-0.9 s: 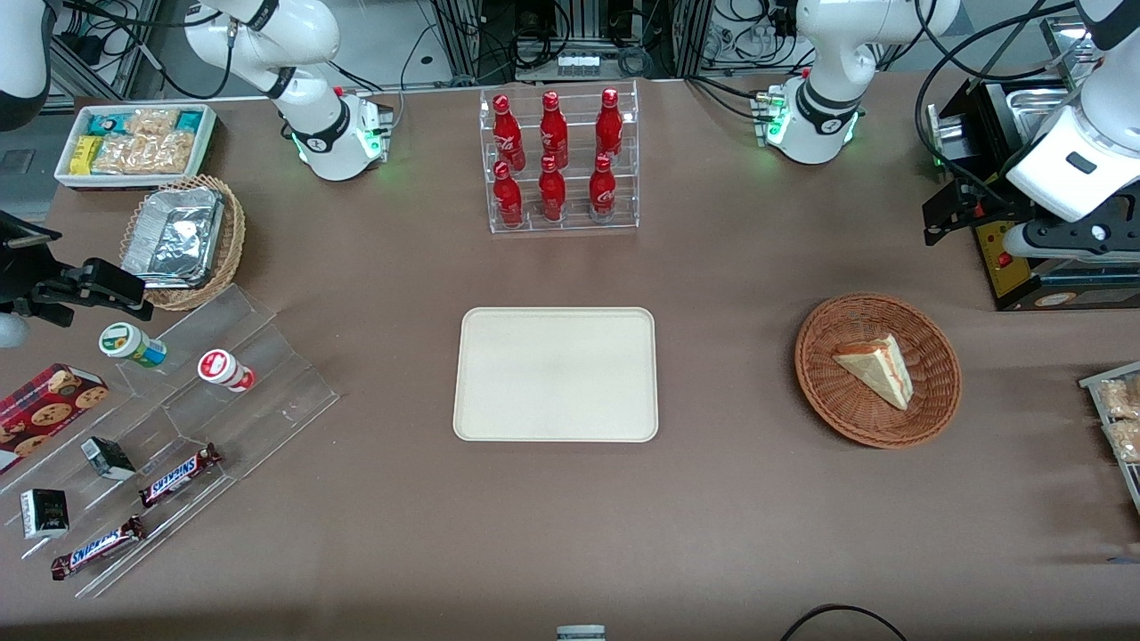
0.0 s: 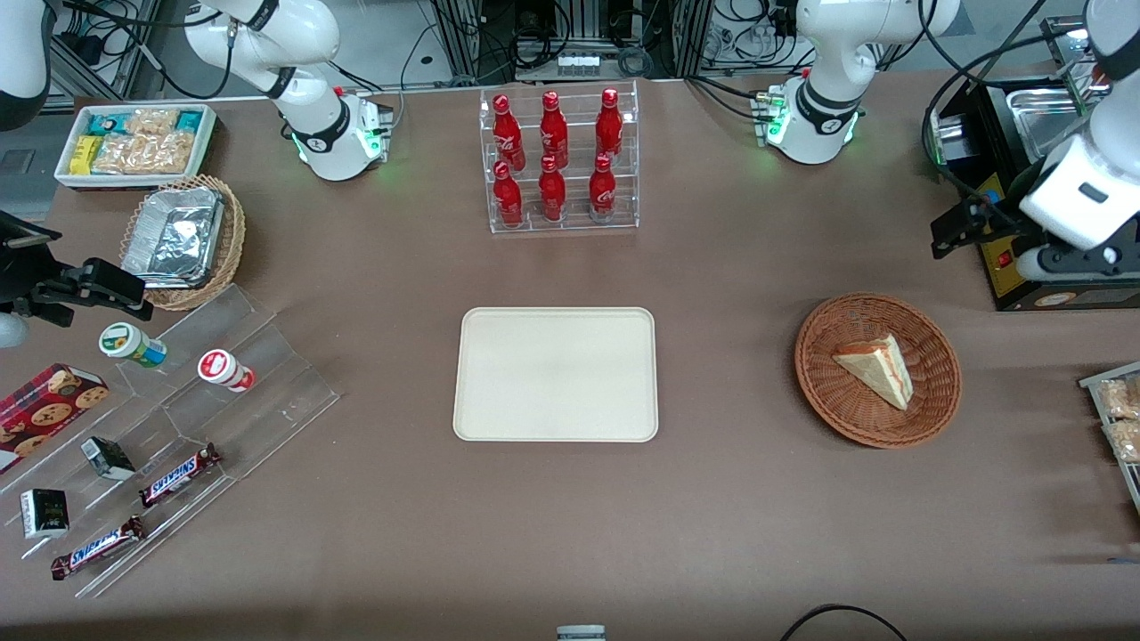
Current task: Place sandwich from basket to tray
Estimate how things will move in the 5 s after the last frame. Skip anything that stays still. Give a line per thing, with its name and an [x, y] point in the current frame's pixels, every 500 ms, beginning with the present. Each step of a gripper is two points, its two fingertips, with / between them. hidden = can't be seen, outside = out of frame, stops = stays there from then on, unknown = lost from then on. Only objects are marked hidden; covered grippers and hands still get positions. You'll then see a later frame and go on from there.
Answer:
triangular sandwich: [878, 369] [878, 369] [878, 369] [878, 369] [878, 369] [878, 369] [889, 373] [803, 395] [703, 392] [649, 389] [632, 388]
gripper: [938, 253]/[1011, 250] [928, 308]/[987, 281] [909, 360]/[946, 321] [884, 368]/[914, 331] [870, 375]/[896, 338] [872, 371]/[888, 346] [887, 363]/[895, 352] [798, 390]/[808, 382] [685, 381]/[698, 376] [626, 363]/[641, 362] [610, 373]/[625, 373]

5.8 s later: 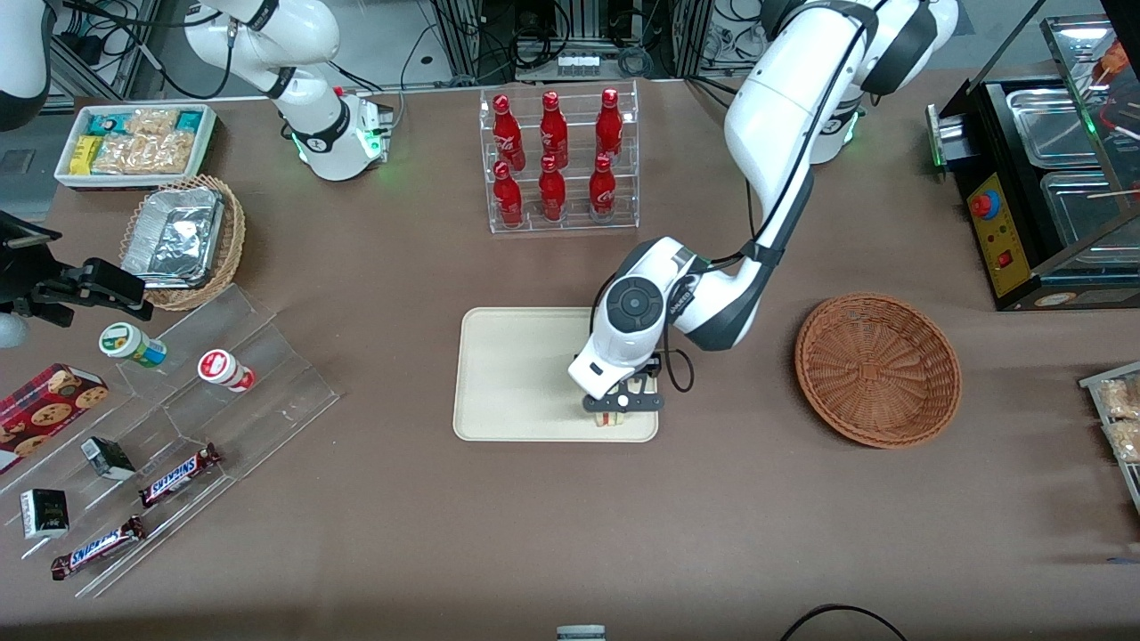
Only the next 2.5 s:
gripper: [593, 380]/[634, 379] [684, 392]/[740, 379] [816, 371]/[875, 355] [924, 297]/[992, 289] [944, 254]/[1016, 251] [943, 254]/[1015, 252]

